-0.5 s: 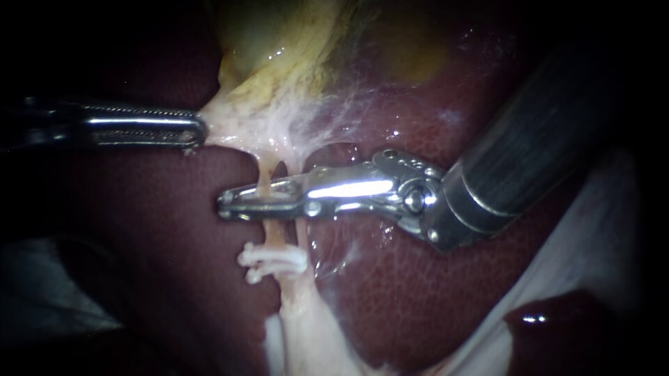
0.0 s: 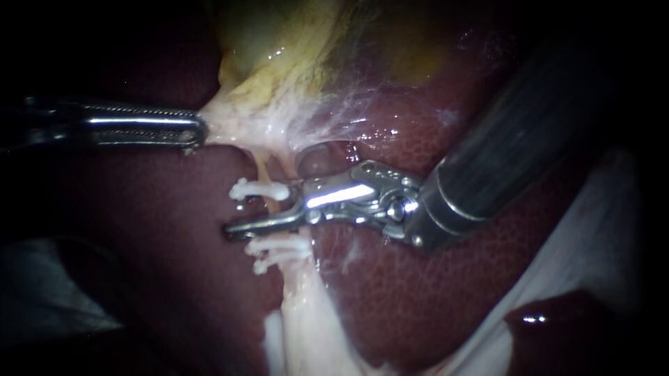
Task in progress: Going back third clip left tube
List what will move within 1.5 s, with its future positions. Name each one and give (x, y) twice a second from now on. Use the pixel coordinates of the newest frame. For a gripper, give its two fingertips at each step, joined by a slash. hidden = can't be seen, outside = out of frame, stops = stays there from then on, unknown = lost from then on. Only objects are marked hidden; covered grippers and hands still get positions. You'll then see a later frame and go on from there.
left gripper: (203, 125)/(201, 139) (203, 125)/(201, 140) (212, 125)/(210, 139) (222, 124)/(219, 139)
right gripper: (228, 226)/(226, 234) (286, 197)/(277, 251) (347, 191)/(343, 252) (408, 184)/(409, 254)

